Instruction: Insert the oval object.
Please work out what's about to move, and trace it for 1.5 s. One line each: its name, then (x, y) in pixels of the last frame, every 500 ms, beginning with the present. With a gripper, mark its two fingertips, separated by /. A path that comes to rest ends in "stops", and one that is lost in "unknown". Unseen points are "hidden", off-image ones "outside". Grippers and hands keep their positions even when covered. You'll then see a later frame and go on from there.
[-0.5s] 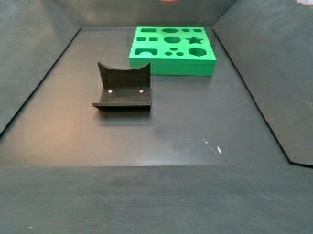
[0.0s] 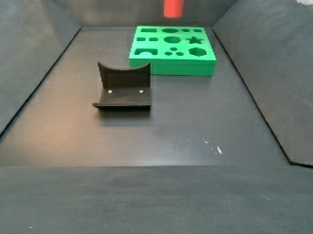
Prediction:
red oval peg: (173, 8) (172, 15) (170, 16) (171, 19)
robot gripper: outside outside (159, 2)/(180, 2) (160, 9)/(181, 8)

